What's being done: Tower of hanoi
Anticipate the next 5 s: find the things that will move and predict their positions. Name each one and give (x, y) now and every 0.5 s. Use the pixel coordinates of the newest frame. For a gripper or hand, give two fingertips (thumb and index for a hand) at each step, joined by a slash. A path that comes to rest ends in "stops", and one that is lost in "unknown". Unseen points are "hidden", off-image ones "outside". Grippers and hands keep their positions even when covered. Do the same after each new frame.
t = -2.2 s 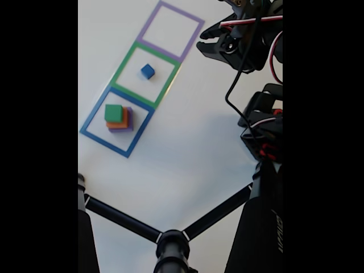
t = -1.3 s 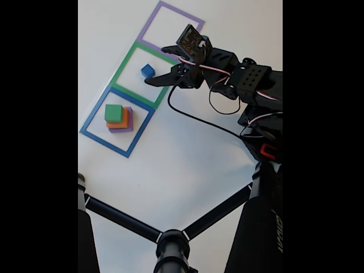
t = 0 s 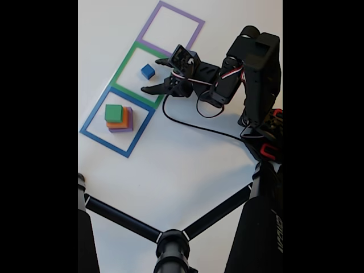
small blue cube: (148, 72) (148, 72) (148, 72) (148, 71) (147, 68) (145, 60) (169, 63) (193, 67) (159, 77) (137, 87) (121, 98)
black robot gripper: (156, 61)/(142, 89) (154, 63)/(141, 87) (151, 65)/(140, 85) (151, 64)/(141, 79) (150, 63)/(142, 74) (148, 54)/(140, 67) (170, 55)/(164, 73) (191, 56)/(187, 79) (156, 67)/(153, 89) (134, 79)/(132, 98) (120, 90)/(117, 107)

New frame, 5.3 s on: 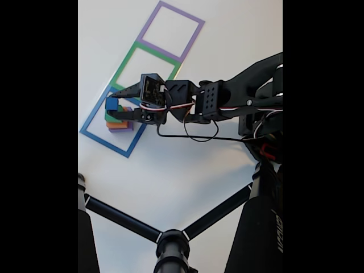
black robot gripper: (111, 96)/(108, 112) (111, 99)/(108, 115) (115, 97)/(113, 112) (124, 88)/(122, 101) (133, 79)/(132, 90) (166, 60)/(166, 70) (184, 47)/(183, 57) (190, 39)/(186, 51) (186, 44)/(182, 52) (186, 55)/(183, 60) (188, 68)/(185, 71)

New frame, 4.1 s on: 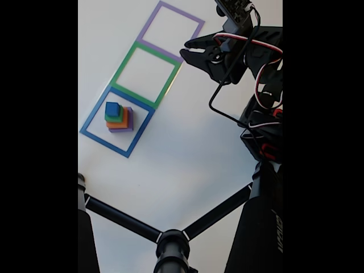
black robot gripper: (185, 44)/(181, 52) (187, 57)/(183, 62) (188, 70)/(185, 73) (192, 81)/(190, 83) (197, 88)/(195, 90) (199, 90)/(198, 92) stops

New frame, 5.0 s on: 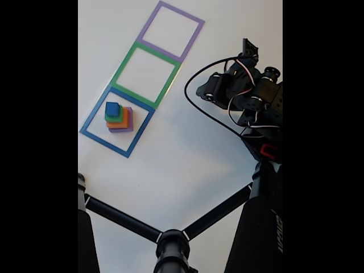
small blue cube: (113, 110) (113, 110) (113, 110) (112, 109) (111, 105) (129, 77) (160, 32) (173, 13) stops
green block: (114, 114) (114, 114) (114, 114) (114, 113) (113, 109) (130, 82) (159, 40) (172, 21) stops
orange block: (117, 118) (117, 118) (117, 118) (117, 117) (115, 114) (131, 88) (160, 47) (172, 29) stops
large purple block: (121, 120) (121, 120) (121, 120) (120, 119) (118, 116) (134, 91) (161, 52) (172, 34) stops
human hand: outside outside outside (152, 98)/(103, 94) (138, 109)/(103, 106) (149, 92)/(120, 85) (176, 55)/(150, 40) (226, 21)/(214, 9) outside outside outside

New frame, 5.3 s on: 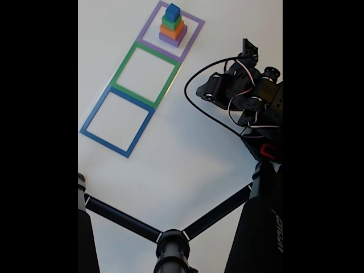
black robot gripper: (199, 91)/(197, 93) (197, 95)/(195, 97) (193, 62)/(189, 64) (200, 19)/(195, 25) (197, 0)/(190, 6) (191, 4)/(183, 12) (194, 20)/(188, 24) (196, 7)/(179, 19) (197, 4)/(169, 26) (193, 4)/(162, 30) (184, 3)/(156, 27)

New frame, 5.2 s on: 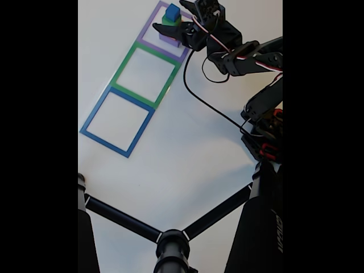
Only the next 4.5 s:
small blue cube: (173, 13) (173, 13) (172, 13) (170, 12) (178, 12) (200, 12) (206, 17) (180, 33) (165, 52) (160, 63)
black robot gripper: (180, 2)/(154, 25) (176, 4)/(154, 23) (174, 5)/(162, 17) (173, 5)/(162, 14) (181, 4)/(169, 15) (204, 4)/(190, 19) (210, 8)/(195, 26) (184, 24)/(171, 42) (167, 44)/(157, 58) (162, 56)/(153, 68)

